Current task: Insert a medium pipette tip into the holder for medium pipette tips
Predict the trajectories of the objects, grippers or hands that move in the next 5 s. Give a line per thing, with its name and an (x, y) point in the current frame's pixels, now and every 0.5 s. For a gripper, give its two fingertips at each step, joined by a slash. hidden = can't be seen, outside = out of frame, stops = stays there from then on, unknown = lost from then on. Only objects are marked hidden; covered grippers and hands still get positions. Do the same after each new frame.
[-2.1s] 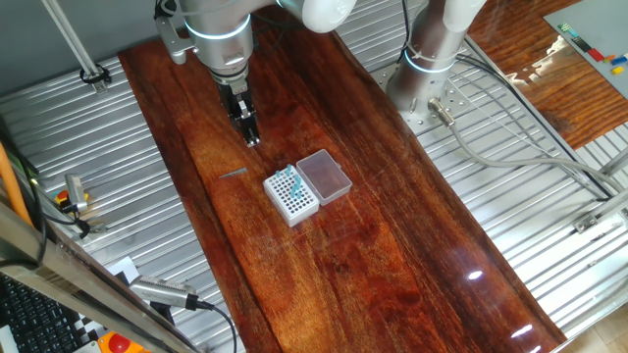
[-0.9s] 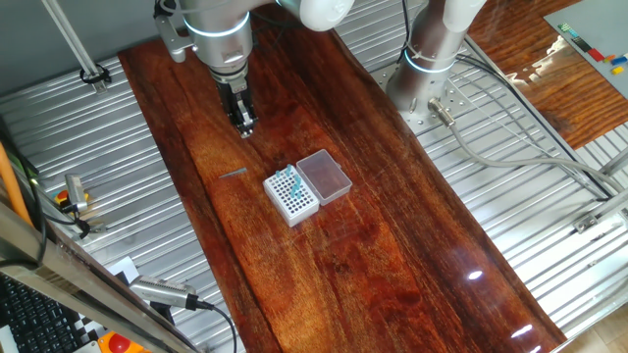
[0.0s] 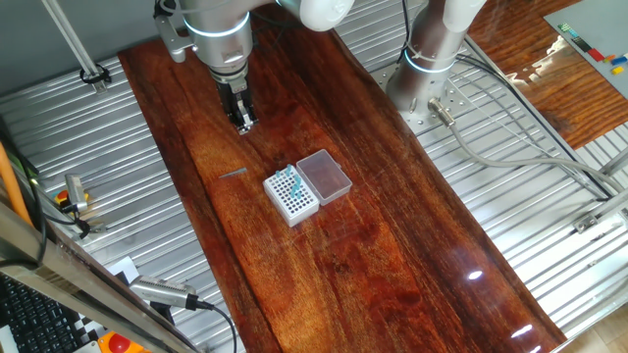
gripper: (243, 131)/(243, 131) (243, 131)/(243, 131) (245, 130)/(245, 130) (247, 129)/(247, 129) (233, 130)/(233, 130) (228, 128)/(228, 128) (228, 128)/(228, 128) (226, 142)/(223, 136) (223, 156)/(220, 150) (224, 155)/(221, 148) (233, 153)/(230, 146)

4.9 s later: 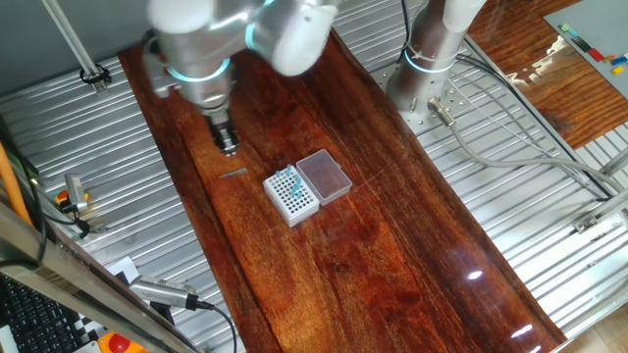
gripper: (228, 154)/(225, 148) (243, 156)/(240, 150) (243, 155)/(241, 149) (245, 162)/(243, 155) (245, 170)/(243, 164) (246, 169)/(244, 163) (245, 171)/(243, 165) stops

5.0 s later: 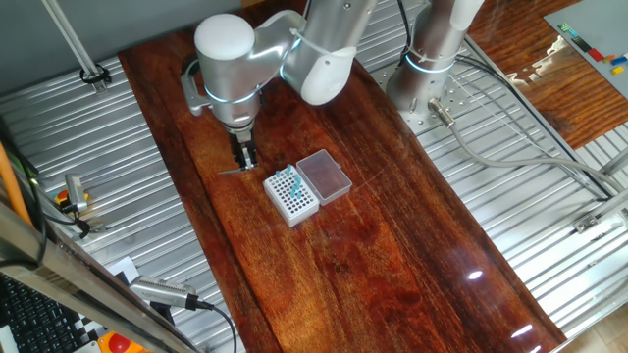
blue pipette tip: (234, 172) (234, 172) (234, 172) (234, 172) (234, 173) (237, 170) (238, 170) (239, 170) (249, 170) (260, 170) (268, 171)
gripper: (246, 168)/(246, 168) (246, 168)/(245, 168) (245, 173)/(243, 167) (246, 173)/(244, 167) (245, 170)/(244, 168) (250, 163)/(249, 161) (250, 164)/(249, 162) (250, 163)/(249, 162) (251, 163)/(250, 161) (266, 162)/(265, 161) (278, 160)/(276, 159)

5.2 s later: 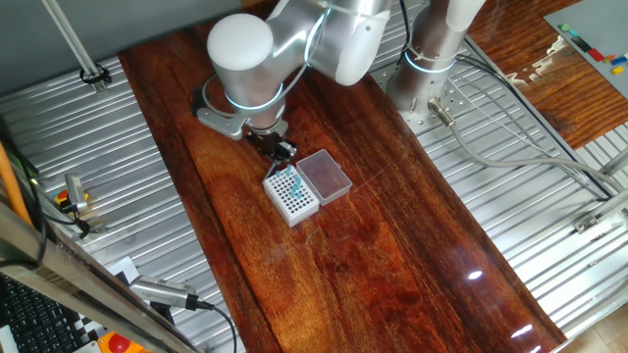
blue pipette tip: (271, 171) (272, 170) (273, 169) (273, 169) (274, 169) (275, 169) (278, 169) (282, 170) (285, 171) stops

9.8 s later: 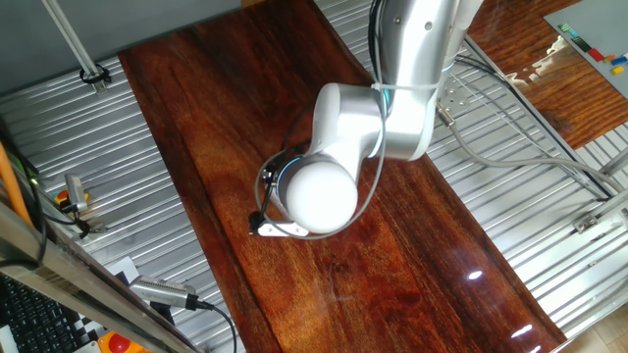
gripper: (286, 171)/(284, 171) (290, 168)/(279, 168) (295, 164)/(278, 163) (297, 161)/(285, 159) (297, 159)/(289, 157) (299, 158)/(291, 156) (297, 157)/(296, 157) (296, 158)/(296, 158) (296, 162)/(296, 162) stops

